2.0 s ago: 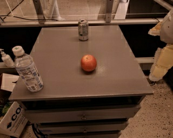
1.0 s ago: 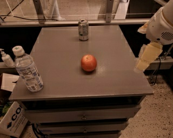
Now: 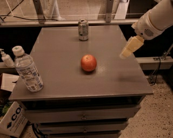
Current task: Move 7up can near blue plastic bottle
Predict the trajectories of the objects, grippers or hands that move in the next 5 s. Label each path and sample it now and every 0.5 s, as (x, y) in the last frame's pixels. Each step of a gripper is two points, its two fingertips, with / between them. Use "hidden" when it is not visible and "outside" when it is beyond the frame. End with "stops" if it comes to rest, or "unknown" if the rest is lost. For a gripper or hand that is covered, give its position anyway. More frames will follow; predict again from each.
silver-green 7up can: (83, 30) (83, 30) (83, 30) (83, 30) (83, 30) (83, 30) (83, 30) (83, 30) (82, 30) (82, 30) (79, 29)
robot gripper: (122, 57)/(132, 26) (116, 52)/(130, 25) (107, 50)/(121, 27) (99, 48)/(114, 28) (96, 49)/(111, 28) (88, 45)/(102, 27) (80, 42)/(93, 26) (77, 38)/(87, 26) (77, 34)/(81, 28) (77, 34)/(80, 28) (74, 33)/(77, 28)

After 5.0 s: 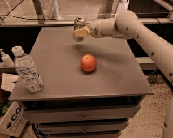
silver-green 7up can: (79, 29) (69, 36) (56, 44) (46, 50) (41, 54) (38, 57) (39, 58) (41, 58) (44, 56) stops
robot gripper: (74, 33)/(77, 28) (64, 41)/(67, 34) (52, 50)/(55, 41) (43, 56)/(45, 47) (38, 61)/(39, 51) (37, 65)/(35, 54) (39, 66)/(36, 55) (42, 65)/(38, 54) (45, 64)/(41, 52) (50, 65)/(42, 49) (55, 69)/(42, 45)

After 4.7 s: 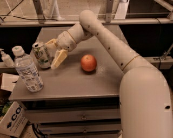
silver-green 7up can: (42, 55) (43, 55) (44, 56) (43, 56) (43, 56) (40, 60) (38, 63) stops
robot gripper: (53, 67)/(42, 46) (57, 70)/(41, 45) (60, 70)/(43, 44) (62, 72)/(45, 46) (64, 76)/(46, 49) (63, 80)/(43, 53) (62, 82)/(41, 55) (62, 79)/(44, 51) (68, 67)/(60, 42) (76, 54)/(78, 32) (84, 42)/(97, 22)

